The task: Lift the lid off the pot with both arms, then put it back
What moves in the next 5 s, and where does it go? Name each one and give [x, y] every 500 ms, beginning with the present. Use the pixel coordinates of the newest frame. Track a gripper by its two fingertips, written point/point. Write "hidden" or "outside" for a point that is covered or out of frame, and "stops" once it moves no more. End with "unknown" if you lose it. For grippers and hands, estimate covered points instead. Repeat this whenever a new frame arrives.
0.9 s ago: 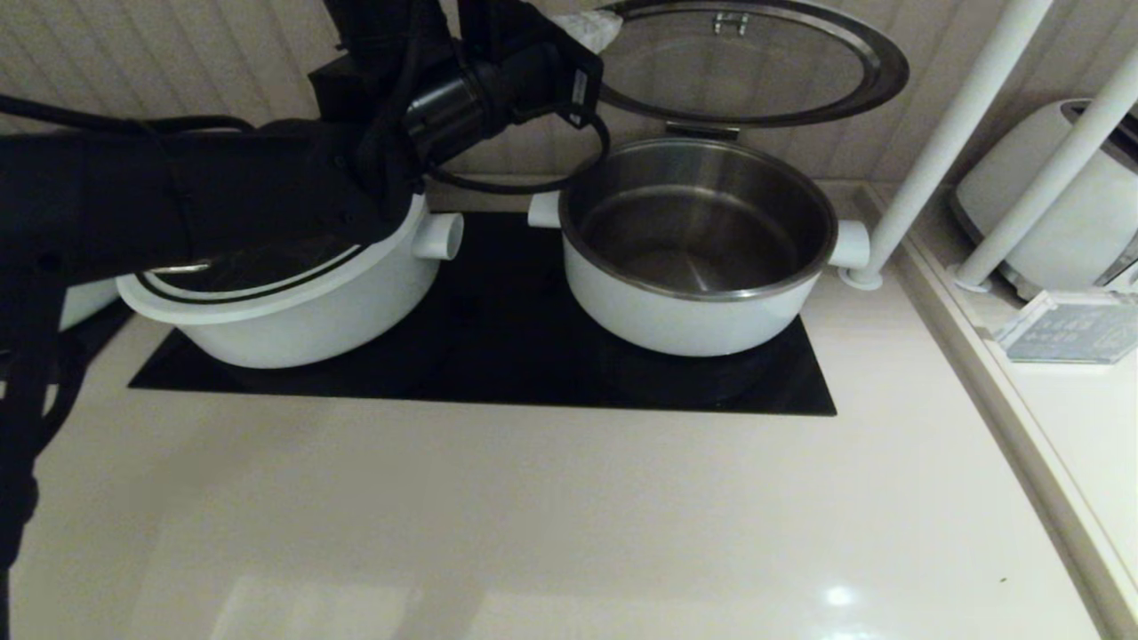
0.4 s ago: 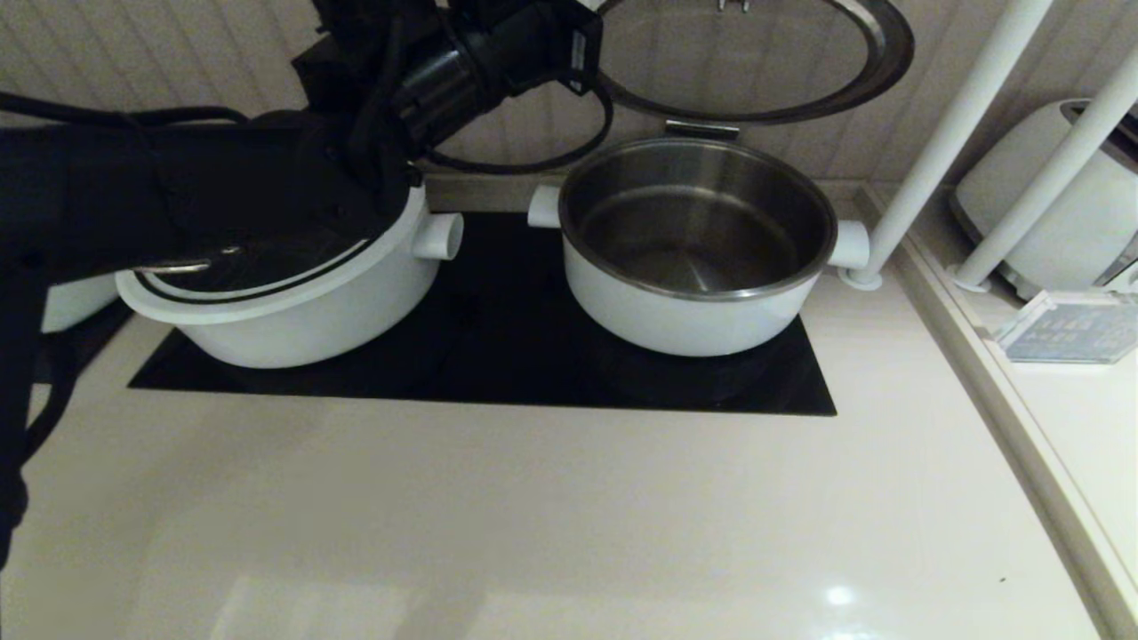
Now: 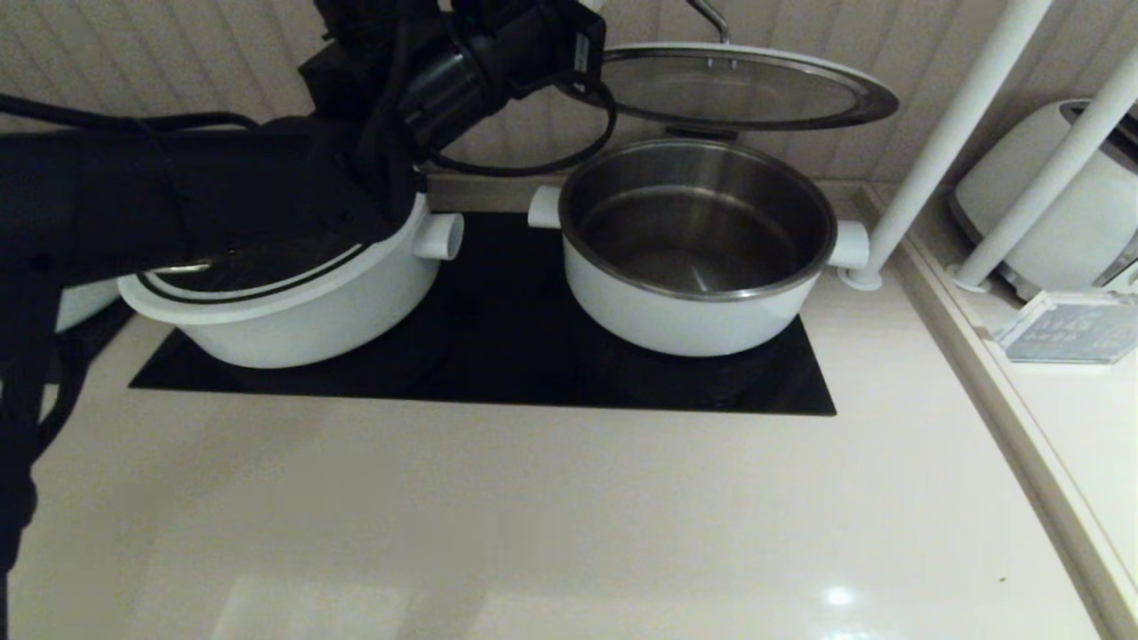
glass pot lid with white rim: [729, 82] [729, 82] [729, 80] [728, 86] [725, 106] [719, 139] [714, 166] [709, 185] [703, 203] [697, 213] [695, 215]
robot's left gripper: outside outside outside [629, 1]/[632, 3] [634, 26]/[637, 28] [639, 72]/[642, 75] [640, 111]/[642, 114] [639, 153]/[641, 155] [628, 184]/[630, 186] [626, 207]/[628, 209] [625, 221]/[626, 223]

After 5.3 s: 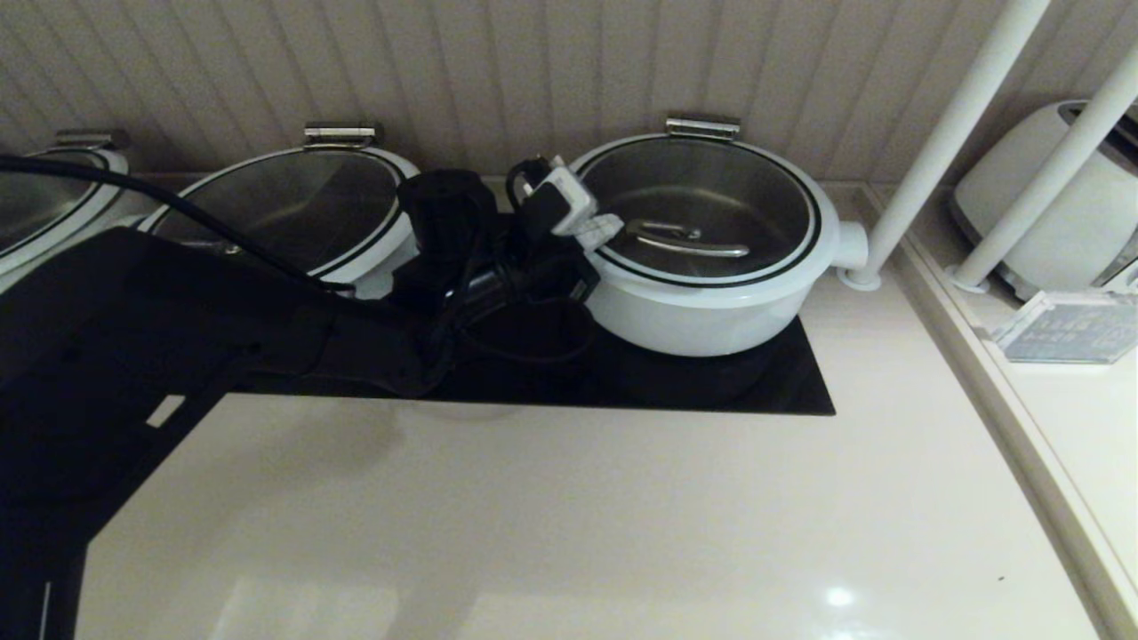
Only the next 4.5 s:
robot's left gripper: [622, 228]/[623, 230] [601, 200]/[603, 202] [551, 185]/[552, 187] [443, 192]/[446, 194] [320, 232]/[323, 234] [248, 433]/[252, 435] outside outside outside outside

